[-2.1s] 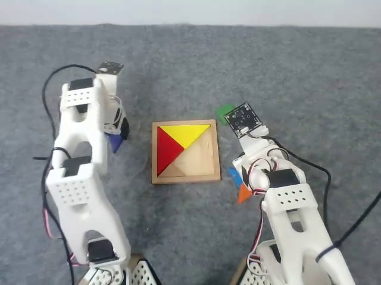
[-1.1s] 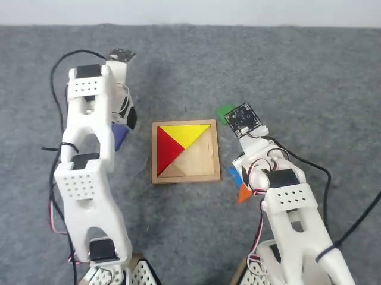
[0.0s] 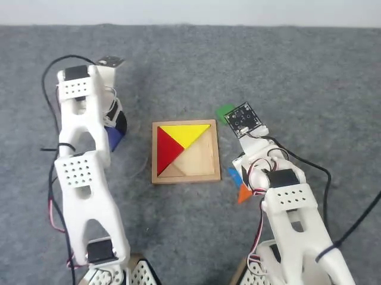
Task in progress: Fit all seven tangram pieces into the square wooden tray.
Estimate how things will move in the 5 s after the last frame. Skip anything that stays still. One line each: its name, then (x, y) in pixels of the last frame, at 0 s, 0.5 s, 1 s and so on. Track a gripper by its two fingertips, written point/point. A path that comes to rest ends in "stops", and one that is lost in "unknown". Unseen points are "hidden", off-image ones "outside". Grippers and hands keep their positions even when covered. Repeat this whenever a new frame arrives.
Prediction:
purple triangle piece: (112, 136) (110, 136) (111, 133) (111, 130) (111, 124) (111, 122) (113, 123) (116, 131) (119, 140) stops
left gripper: (123, 135)/(104, 131) (120, 142)/(102, 133) (113, 144)/(104, 128) (108, 145)/(105, 123) (108, 139)/(104, 117) (114, 133)/(101, 113) (122, 107)/(101, 102) (115, 125)/(100, 116) (109, 142)/(98, 129) (118, 150)/(102, 132) (129, 148)/(109, 131)

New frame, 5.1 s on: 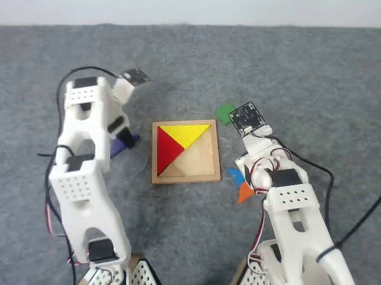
purple triangle piece: (119, 142) (115, 140) (115, 140) (115, 140) (114, 139) (113, 137) (113, 136) (114, 135) (113, 134) (113, 143) (113, 144)
left gripper: (132, 147)/(111, 131) (126, 150)/(109, 132) (124, 153)/(107, 132) (121, 153)/(105, 133) (120, 151)/(107, 133) (116, 149)/(107, 133) (120, 148)/(108, 131) (124, 146)/(109, 129) (121, 143)/(108, 129) (120, 150)/(108, 135) (123, 143)/(111, 131)

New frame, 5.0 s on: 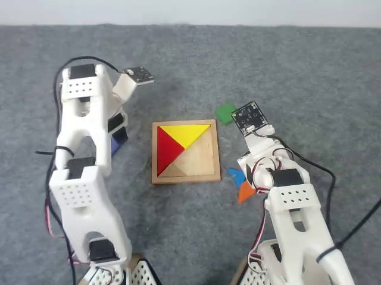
purple triangle piece: (113, 144) (111, 147) (110, 148) (110, 148) (110, 148) (110, 148) (112, 149) (114, 150) (115, 152) (118, 155) (121, 160)
left gripper: (123, 143)/(111, 131) (121, 152)/(106, 137) (121, 157)/(105, 141) (120, 156)/(104, 141) (120, 156)/(104, 141) (119, 159)/(103, 143) (119, 159)/(106, 143) (116, 156)/(107, 144) (114, 154)/(108, 145) (115, 157)/(110, 148) (121, 162)/(116, 154)

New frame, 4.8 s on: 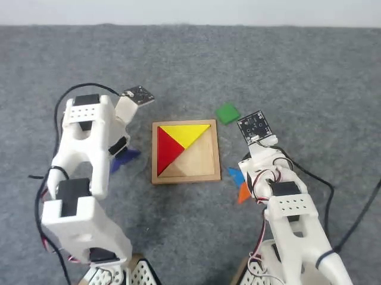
purple triangle piece: (120, 157) (123, 165) (125, 166) (141, 162) (167, 164) (196, 167) (201, 166) (202, 165) (201, 161) stops
left gripper: (119, 158)/(114, 150) (125, 169)/(118, 159) (127, 171)/(120, 161) (145, 170)/(137, 159) (167, 172)/(164, 160) (189, 176)/(192, 162) (193, 176)/(198, 161) (195, 173)/(199, 159) (200, 163)/(201, 151) (178, 141)/(174, 134) (128, 149)/(121, 147)
right gripper: (253, 179)/(260, 177) (253, 179)/(260, 177) (253, 179)/(260, 177) (254, 180)/(261, 178) (267, 178)/(275, 176) (284, 174)/(291, 174) (287, 173)/(295, 173) (287, 173)/(295, 173) (286, 173)/(294, 173) (277, 166)/(285, 165) (230, 165)/(236, 161)

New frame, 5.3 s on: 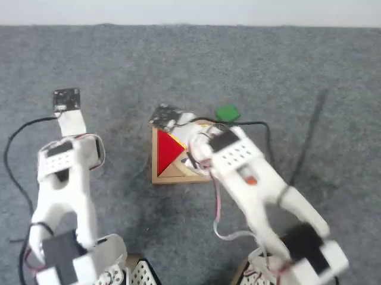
purple triangle piece: (201, 160) (201, 160) (202, 160) (205, 161) (208, 162) (208, 161) (207, 161) (208, 160) (210, 158) stops
square wooden tray: (186, 151) (186, 151) (187, 152) (189, 152) (191, 153) (191, 153) (191, 153) (192, 152) (195, 151) (201, 148) (200, 149)
large red triangle piece: (167, 151) (167, 151) (168, 151) (170, 151) (172, 151) (172, 151) (171, 151) (172, 150) (175, 148) (182, 144) (181, 144)
large yellow triangle piece: (185, 133) (185, 133) (186, 133) (189, 134) (191, 134) (191, 134) (190, 134) (191, 134) (195, 133) (203, 131) (203, 131)
small tan triangle piece: (172, 172) (172, 172) (172, 172) (173, 172) (174, 172) (174, 172) (174, 172) (175, 172) (177, 170) (181, 164) (180, 165)
right gripper: (197, 166)/(201, 160) (195, 165)/(199, 159) (195, 162)/(200, 157) (198, 156)/(204, 152) (202, 150)/(208, 147) (197, 157)/(203, 153) (192, 165)/(197, 160) (194, 161)/(199, 156) (200, 149)/(206, 145) (210, 138)/(217, 136) (215, 143)/(223, 142)

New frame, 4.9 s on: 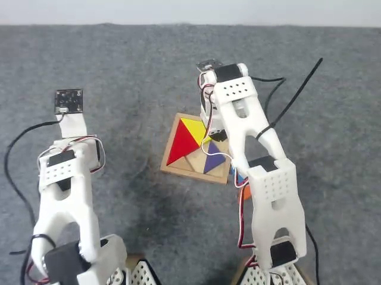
purple triangle piece: (214, 158) (201, 164) (198, 167) (201, 172) (204, 178) (206, 181) (207, 181) (210, 183) (214, 185) (211, 182) (204, 174)
square wooden tray: (201, 148) (197, 151) (195, 153) (196, 156) (197, 159) (197, 160) (197, 160) (196, 163) (193, 169) (188, 169) (183, 160)
large red triangle piece: (182, 144) (178, 145) (177, 146) (178, 148) (178, 151) (178, 153) (178, 153) (177, 158) (174, 170) (169, 173) (164, 162)
large yellow triangle piece: (203, 131) (201, 134) (201, 137) (201, 139) (201, 142) (201, 142) (201, 142) (198, 145) (189, 151) (182, 151) (178, 142)
small tan triangle piece: (181, 164) (175, 165) (171, 166) (172, 169) (174, 172) (174, 174) (174, 174) (177, 180) (181, 192) (180, 194) (171, 183)
right gripper: (217, 140)/(224, 139) (208, 155)/(215, 152) (207, 153)/(214, 149) (204, 159)/(210, 155) (199, 169)/(204, 164) (196, 165)/(202, 160) (210, 154)/(216, 150) (221, 158)/(227, 154) (216, 154)/(223, 150) (208, 149)/(215, 146) (202, 142)/(207, 140)

